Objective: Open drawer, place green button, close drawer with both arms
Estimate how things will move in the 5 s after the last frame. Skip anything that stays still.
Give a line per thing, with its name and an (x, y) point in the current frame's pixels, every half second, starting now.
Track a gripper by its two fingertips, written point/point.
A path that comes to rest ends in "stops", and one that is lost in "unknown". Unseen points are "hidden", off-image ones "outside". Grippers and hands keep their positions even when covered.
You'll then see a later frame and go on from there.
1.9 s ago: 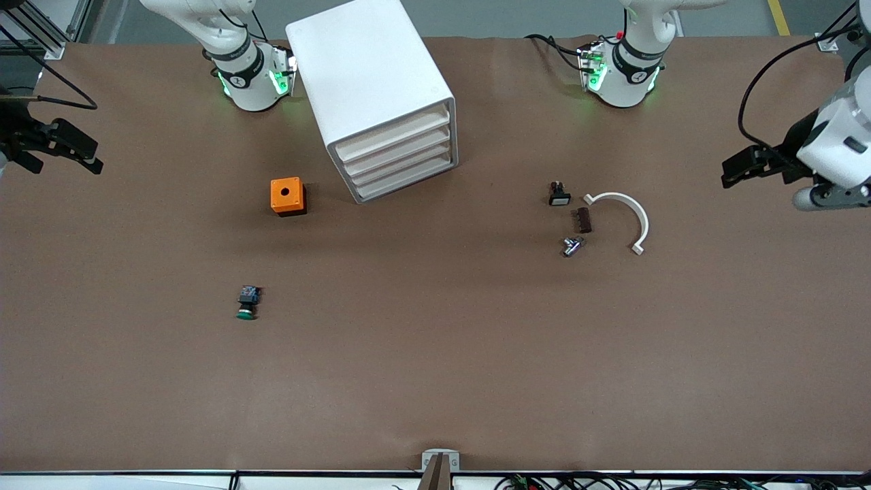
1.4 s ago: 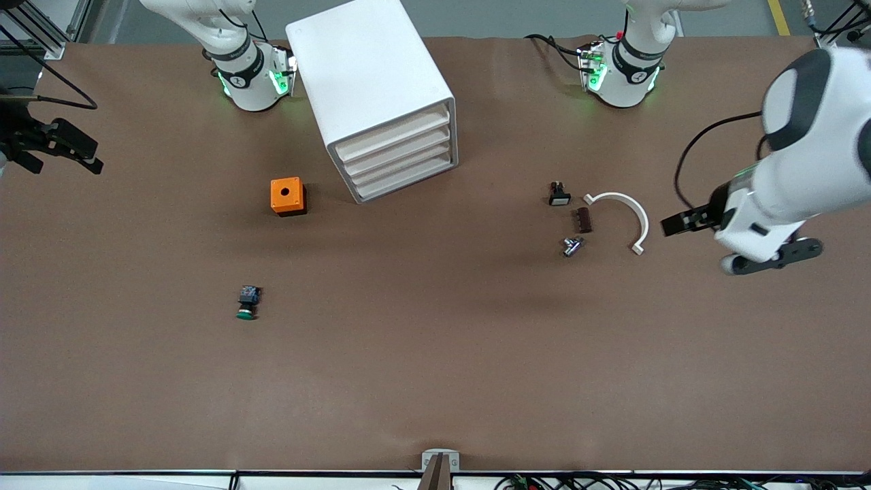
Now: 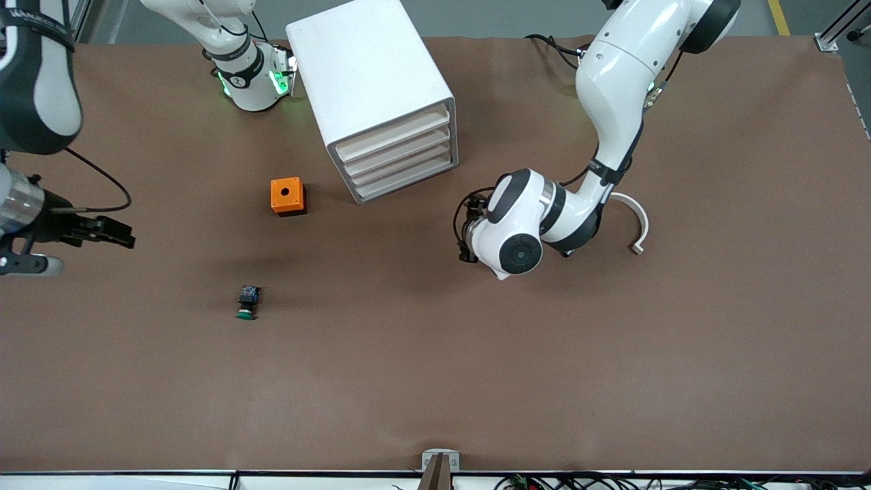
green push button: (249, 302) (249, 302) (249, 302) (249, 302) (249, 302) (248, 302) (264, 291) (312, 258) (361, 226) (401, 203) (423, 205)
white drawer: (386, 142) (386, 142) (386, 142) (387, 143) (389, 147) (400, 166) (415, 189) stops
robot's left gripper: (459, 242)/(465, 206) (432, 218)/(423, 190) (410, 182)/(403, 165) (404, 170)/(399, 157) (402, 165)/(401, 161) (428, 211)/(426, 207) (437, 232)/(436, 224) (466, 275)/(461, 254) (532, 315)/(530, 288) (551, 319)/(559, 278) (556, 312)/(580, 278)
robot's right gripper: (83, 243)/(131, 244) (176, 281)/(216, 280) (208, 294)/(245, 295) (227, 296)/(262, 297) (231, 295)/(264, 297) (243, 296)/(258, 297) (240, 285)/(255, 289) (283, 232)/(298, 240) (364, 199)/(377, 210) (405, 194)/(414, 206) (423, 197)/(432, 210)

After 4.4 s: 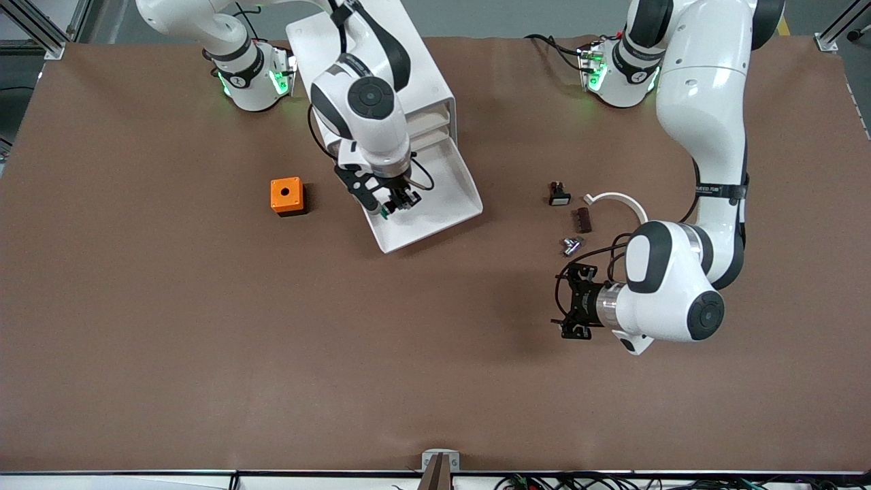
green push button: (395, 203) (417, 205) (425, 207) (425, 207) (425, 207) (425, 207) (425, 207) (413, 186) (401, 163) hidden hidden
white drawer: (415, 192) (415, 192) (415, 192) (415, 192) (415, 192) (415, 192) (415, 192) (403, 171) (391, 149) (386, 142) (386, 142)
robot's left gripper: (554, 320)/(558, 279) (560, 317)/(578, 280) (539, 301)/(572, 279) (494, 295)/(531, 280) (481, 297)/(517, 284) (453, 281)/(488, 267) (429, 250)/(462, 236) (410, 226)/(441, 210) (393, 199)/(423, 183) (384, 185)/(413, 168) (406, 224)/(435, 204)
robot's right gripper: (396, 193)/(406, 205) (420, 199)/(429, 211) (418, 193)/(434, 213) (361, 210)/(397, 228) (233, 237)/(281, 240) (101, 223)/(154, 217) (60, 209)/(110, 208) (62, 209)/(112, 210) (51, 209)/(102, 211) (39, 210)/(92, 212) (35, 199)/(89, 200)

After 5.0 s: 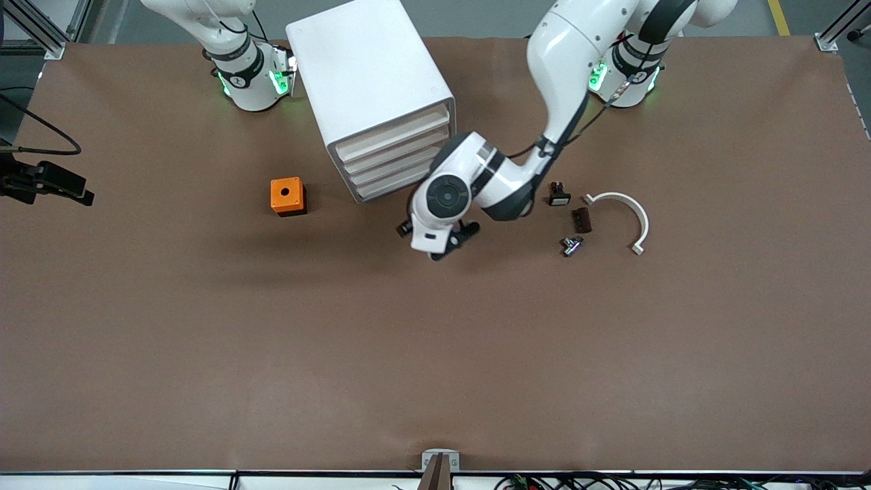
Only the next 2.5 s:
robot's left gripper: (406, 225)/(435, 204) (482, 279)/(515, 254) (594, 275)/(632, 248) (693, 234)/(744, 213) (750, 183)/(809, 172) (747, 157)/(805, 147)
robot's right gripper: (36, 199)/(89, 200) (52, 197)/(104, 197) (56, 198)/(111, 195) (6, 192)/(64, 188) (26, 185)/(82, 182) (37, 181)/(93, 177)

